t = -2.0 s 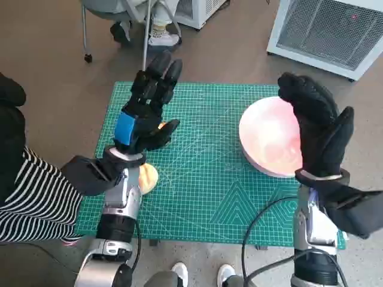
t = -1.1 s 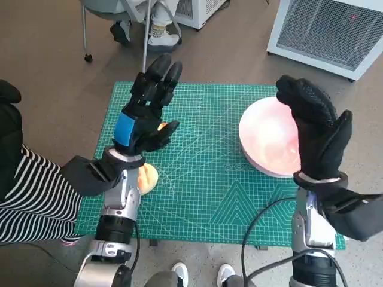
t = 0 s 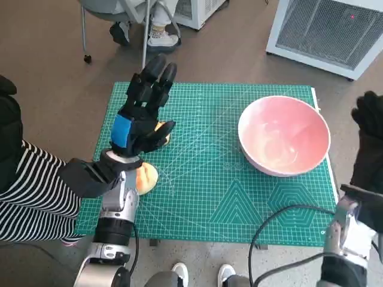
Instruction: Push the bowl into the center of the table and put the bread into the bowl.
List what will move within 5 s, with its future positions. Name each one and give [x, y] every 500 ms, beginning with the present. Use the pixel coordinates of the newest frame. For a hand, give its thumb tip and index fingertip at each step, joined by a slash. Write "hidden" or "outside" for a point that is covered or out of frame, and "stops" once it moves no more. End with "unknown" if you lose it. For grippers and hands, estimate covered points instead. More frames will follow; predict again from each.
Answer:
pink bowl: [284, 136] [284, 136] [274, 136] [256, 136] [231, 137] [219, 138] stops
hand on the left: [174, 123]/[162, 56] [173, 123]/[162, 57] [173, 123]/[162, 58] [172, 123]/[161, 58] [170, 123]/[159, 60] [170, 124]/[159, 60] [169, 124]/[156, 61] [167, 125]/[160, 62] [152, 132]/[155, 68] [123, 147]/[143, 89] [114, 163]/[142, 113]
hand on the right: [382, 129]/[371, 94] [382, 135]/[371, 115] [363, 132]/[342, 119] [339, 125]/[312, 116] [313, 113]/[286, 106] [299, 107]/[273, 102] [317, 99]/[288, 91] [338, 107]/[299, 86] [352, 116]/[305, 84] stops

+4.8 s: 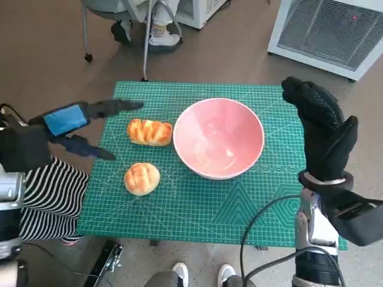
hand on the left: [114, 158]/[142, 105] [114, 170]/[143, 124] [128, 153]/[153, 110] [147, 137]/[168, 96] [154, 138]/[169, 98] [156, 142]/[167, 104] [151, 143]/[162, 105] [148, 144]/[159, 107] [150, 145]/[161, 112] [150, 149]/[160, 121] [149, 150]/[160, 124]
hand on the right: [354, 118]/[306, 84] [353, 117]/[305, 84] [352, 115]/[305, 83] [350, 115]/[305, 84] [353, 116]/[308, 84] [357, 117]/[311, 85] [356, 118]/[311, 86] [355, 119]/[310, 87] [357, 119]/[312, 87] [364, 121]/[317, 87] [366, 123]/[319, 89]

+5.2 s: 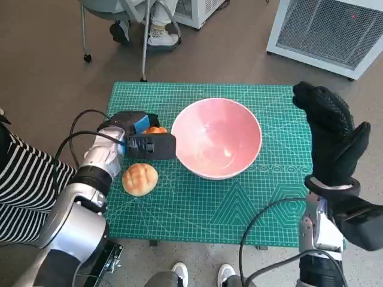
long bread roll: [147, 135] [146, 134] [148, 97] [174, 102] [200, 106] [213, 119] [215, 139] [216, 146] [216, 144] stops
hand on the left: [148, 150]/[159, 124] [147, 148]/[157, 123] [148, 114]/[156, 80] [170, 117]/[186, 82] [192, 120]/[216, 84] [203, 130]/[231, 91] [200, 138]/[235, 91] [180, 150]/[216, 99] [147, 164]/[182, 111] [122, 177]/[156, 123] [127, 188]/[160, 137]
hand on the right: [366, 124]/[319, 89] [364, 124]/[318, 89] [364, 125]/[316, 90] [364, 127]/[316, 92] [363, 128]/[316, 94] [364, 130]/[317, 95] [363, 131]/[317, 95] [361, 131]/[315, 96] [359, 131]/[313, 96] stops

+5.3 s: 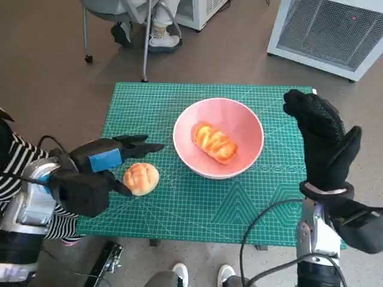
round bread bun: [141, 179] [141, 179] [140, 176] [139, 165] [151, 143] [181, 111] [198, 124] [210, 140] [208, 159] stops
hand on the left: [130, 194]/[163, 146] [132, 197]/[163, 157] [132, 196]/[161, 163] [132, 182]/[158, 153] [145, 160]/[169, 130] [175, 130]/[200, 96] [190, 141]/[219, 110] [201, 151]/[235, 119] [202, 152]/[239, 105] [204, 138]/[227, 74] [206, 124]/[215, 43]
hand on the right: [357, 128]/[311, 96] [361, 129]/[314, 96] [363, 130]/[315, 97] [362, 129]/[315, 96] [361, 128]/[314, 96] [360, 130]/[312, 97] [364, 135]/[316, 101] [367, 140]/[319, 103] [371, 136]/[321, 100] [376, 118]/[324, 82] [382, 101]/[326, 65]

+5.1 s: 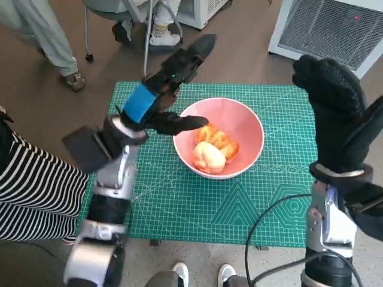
hand on the left: [206, 121]/[213, 36] [195, 122]/[203, 41] [187, 120]/[190, 43] [185, 122]/[187, 48] [185, 122]/[187, 50] [187, 122]/[189, 51] [187, 122]/[189, 52] [182, 121]/[183, 51] [177, 120]/[176, 50] [174, 119]/[171, 48] [171, 119]/[165, 46]
hand on the right: [382, 97]/[327, 61] [370, 87]/[316, 55] [361, 85]/[308, 55] [359, 86]/[306, 57] [359, 87]/[307, 57] [362, 87]/[308, 57] [362, 88]/[308, 58] [359, 89]/[307, 59] [354, 90]/[304, 62] [348, 92]/[298, 66] [338, 96]/[290, 69]

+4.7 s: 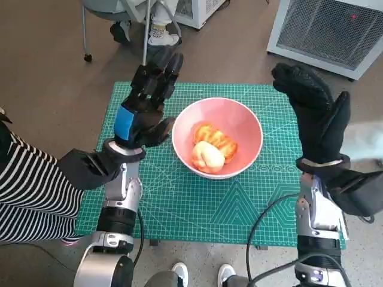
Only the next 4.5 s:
hand on the left: [173, 119]/[169, 48] [170, 119]/[163, 45] [168, 121]/[158, 44] [171, 123]/[161, 47] [172, 125]/[163, 49] [174, 126]/[167, 50] [175, 125]/[168, 48] [176, 124]/[170, 46] [176, 122]/[169, 42] [177, 123]/[170, 42]
hand on the right: [345, 93]/[296, 68] [335, 97]/[288, 70] [336, 98]/[288, 71] [337, 99]/[290, 72] [339, 103]/[292, 76] [343, 104]/[295, 77] [345, 102]/[297, 76] [346, 101]/[299, 75] [350, 100]/[301, 74] [352, 100]/[303, 74]

